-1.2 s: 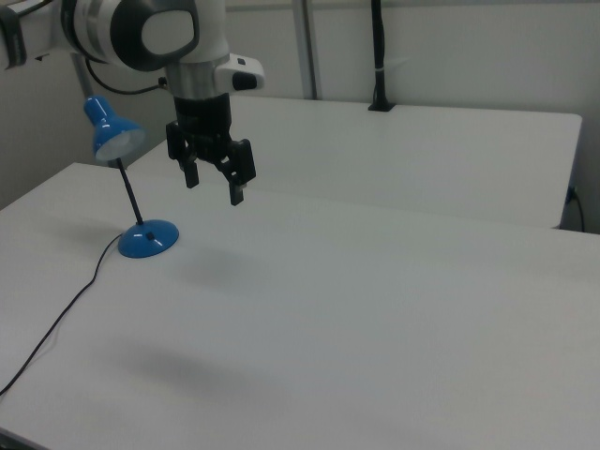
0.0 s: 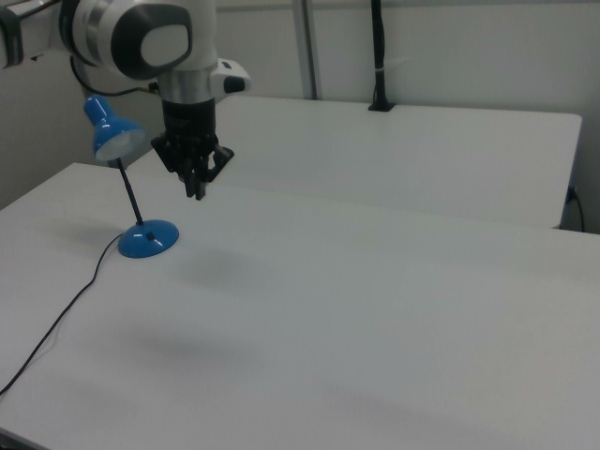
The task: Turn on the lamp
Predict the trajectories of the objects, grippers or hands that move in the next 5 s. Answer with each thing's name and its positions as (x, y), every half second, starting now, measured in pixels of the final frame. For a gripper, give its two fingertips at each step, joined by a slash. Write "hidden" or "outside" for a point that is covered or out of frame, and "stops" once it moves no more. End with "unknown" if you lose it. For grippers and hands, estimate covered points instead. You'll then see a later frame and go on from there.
gripper: (202, 198)/(193, 195) (176, 201)/(175, 201) (153, 210)/(153, 210) (152, 228)/(152, 228) (156, 235)/(156, 236) (151, 235)/(151, 236) (151, 231)/(150, 231) (151, 233)/(151, 233) (152, 233)/(151, 233) (150, 229)/(149, 229) (157, 214)/(157, 214)

